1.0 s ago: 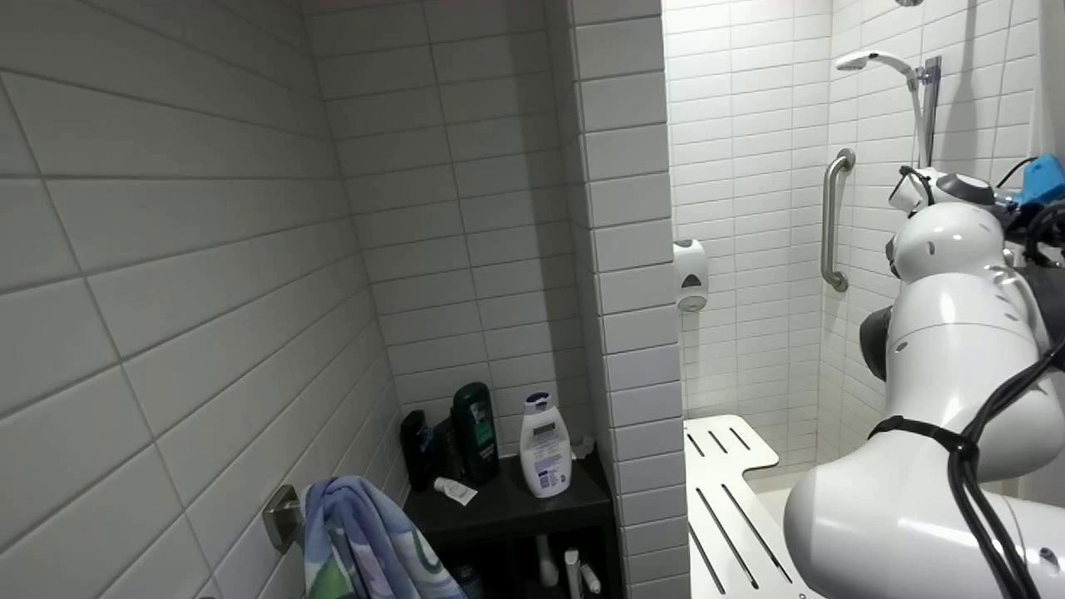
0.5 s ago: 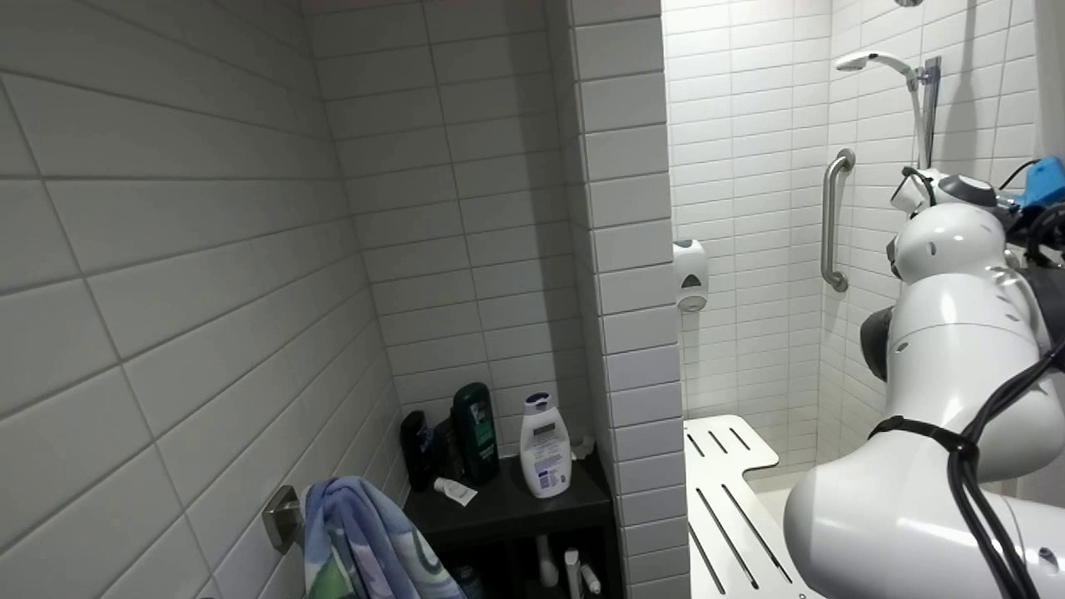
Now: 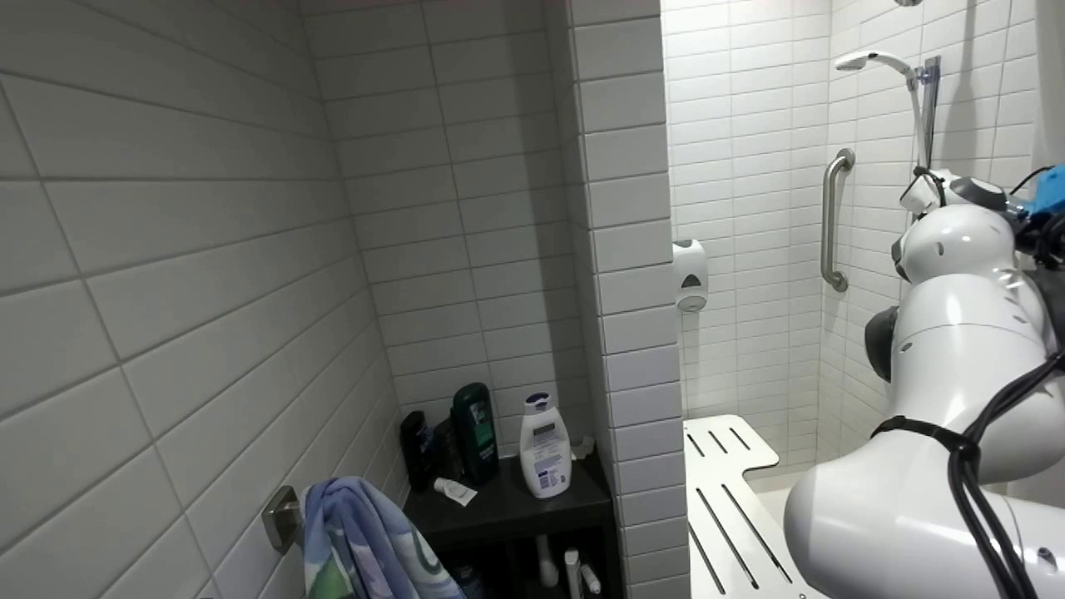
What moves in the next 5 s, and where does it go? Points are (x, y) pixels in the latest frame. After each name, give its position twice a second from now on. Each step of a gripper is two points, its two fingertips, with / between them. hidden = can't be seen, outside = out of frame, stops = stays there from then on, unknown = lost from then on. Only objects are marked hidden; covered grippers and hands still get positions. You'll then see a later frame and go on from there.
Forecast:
white shower curtain: (1045, 275) (1045, 275) (1045, 275) (1045, 275) (1045, 275) (1045, 275) (1044, 275) (1038, 273) (1028, 271) (1022, 270) (1019, 270)
black robot gripper: (1062, 265)/(1053, 248) (1063, 266)/(1055, 250) (1063, 266)/(1055, 250) (1063, 266)/(1055, 250) (1062, 270)/(1053, 253) (1061, 270)/(1053, 253) (1055, 270)/(1047, 256) (1038, 256)/(1031, 247) (1015, 237)/(1009, 232) (997, 228)/(992, 224) (977, 224)/(972, 220)

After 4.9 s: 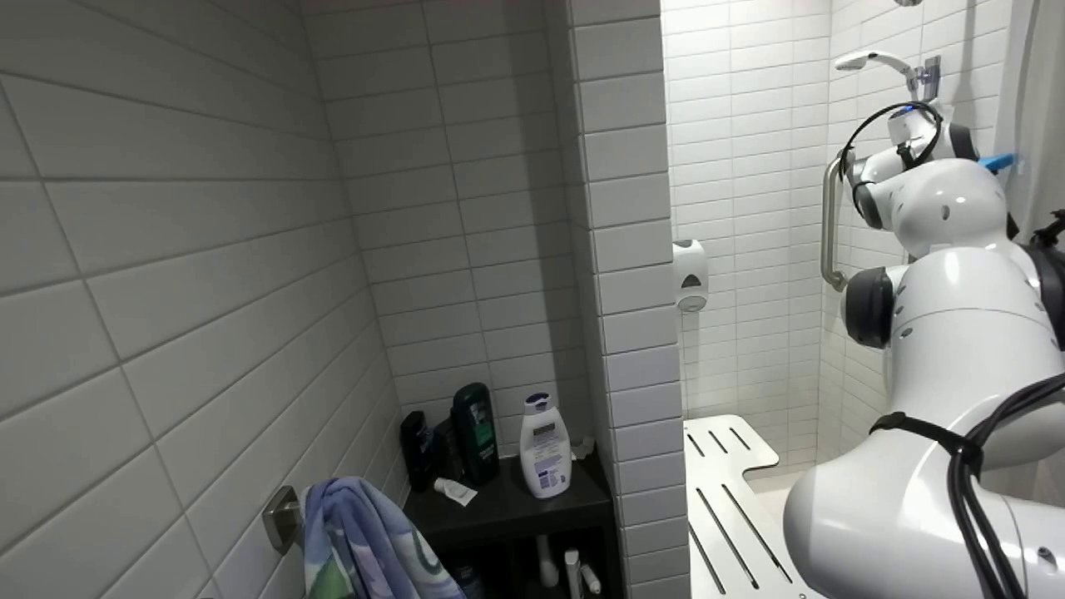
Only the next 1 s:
black robot gripper: (982, 223)/(977, 220) (944, 228)/(939, 224) (952, 231)/(947, 227)

